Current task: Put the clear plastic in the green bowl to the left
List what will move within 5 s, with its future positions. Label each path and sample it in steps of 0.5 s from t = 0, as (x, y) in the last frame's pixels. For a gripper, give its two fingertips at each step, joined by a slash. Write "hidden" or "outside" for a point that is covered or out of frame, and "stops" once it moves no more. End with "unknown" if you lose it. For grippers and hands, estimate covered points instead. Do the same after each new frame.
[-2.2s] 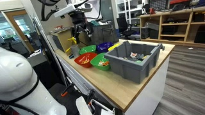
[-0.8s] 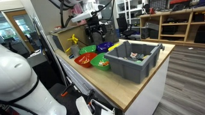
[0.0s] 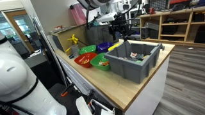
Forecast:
crumpled clear plastic wrapper: (128, 61) (128, 61) (128, 61) (128, 61) (128, 61) (128, 61) (129, 61) (130, 60) (130, 55) (129, 49) (120, 42)
gripper: (125, 41)/(115, 40) (133, 44)/(124, 41) (137, 49)/(129, 46) (137, 57)/(130, 53) (131, 60)/(126, 55) (131, 62)/(126, 57) (129, 63)/(127, 60) (129, 61)/(129, 61) (129, 55)/(129, 55) (128, 47)/(128, 46) (122, 38)/(122, 38)

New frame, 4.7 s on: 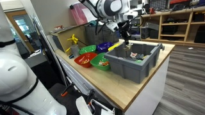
crumpled clear plastic wrapper: (128, 47) (116, 40) (107, 39) (101, 40) (96, 41) (91, 42) (86, 43) (86, 45) stops
gripper: (127, 44)/(127, 44) (117, 36)/(117, 36) (106, 35)/(106, 35) (100, 38)/(100, 38) (96, 38)/(96, 38) (90, 41)/(90, 41) (86, 41)/(86, 41) (86, 43)/(86, 43) (86, 41)/(86, 41) (86, 41)/(86, 41) (87, 43)/(87, 43)

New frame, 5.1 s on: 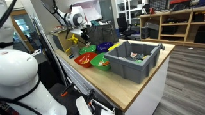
gripper: (87, 43)/(87, 43) (90, 44)/(90, 44) (89, 44)/(87, 43) (88, 41)/(83, 39) (86, 38)/(81, 36) (85, 33)/(79, 32) (84, 29)/(78, 28) (83, 24)/(76, 24) (82, 18)/(74, 19) (80, 19)/(73, 20) (79, 19)/(71, 20)

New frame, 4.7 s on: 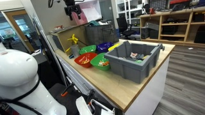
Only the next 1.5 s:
gripper: (80, 19)/(72, 20) (78, 20)/(70, 21) (76, 24)/(68, 26) (70, 20)/(61, 22)

